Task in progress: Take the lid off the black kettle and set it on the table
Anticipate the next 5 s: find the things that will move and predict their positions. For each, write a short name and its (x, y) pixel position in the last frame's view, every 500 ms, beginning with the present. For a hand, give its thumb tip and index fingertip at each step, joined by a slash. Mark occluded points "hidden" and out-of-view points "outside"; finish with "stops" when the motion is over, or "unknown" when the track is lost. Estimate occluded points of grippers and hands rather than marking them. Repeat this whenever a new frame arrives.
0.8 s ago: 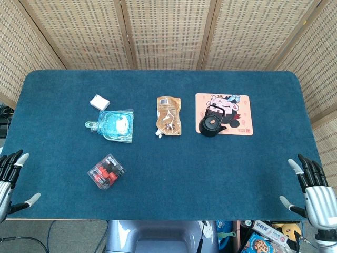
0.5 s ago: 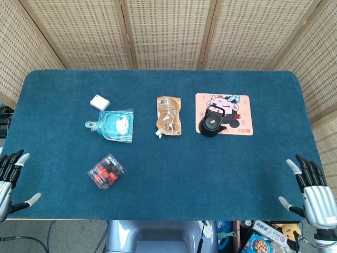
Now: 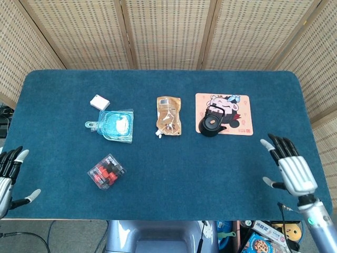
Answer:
left robot hand: (39, 190)/(28, 151) (38, 185)/(25, 146) (36, 183)/(22, 144) (36, 182)/(22, 143) (39, 182)/(26, 143) (41, 183)/(30, 144) stops
right robot hand: (264, 178)/(262, 140) (223, 128)/(210, 101) (213, 122)/(204, 104) (214, 121)/(209, 106) (219, 122)/(213, 101) (218, 127)/(215, 109) (214, 129)/(214, 116) (213, 128)/(212, 119) (213, 128)/(212, 121) stops

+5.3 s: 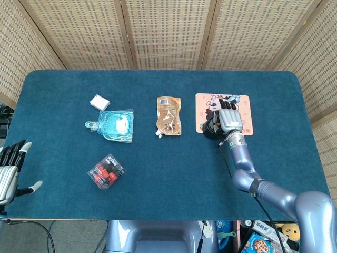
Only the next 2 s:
black kettle lid: (217, 124) (217, 129) (225, 157) (227, 168) (227, 168)
left robot hand: (42, 182)/(31, 143) (42, 183)/(33, 144) stops
right robot hand: (215, 127)/(214, 122) (216, 132)/(213, 127) (225, 160)/(222, 155) (228, 171)/(215, 143) (252, 177)/(246, 144)

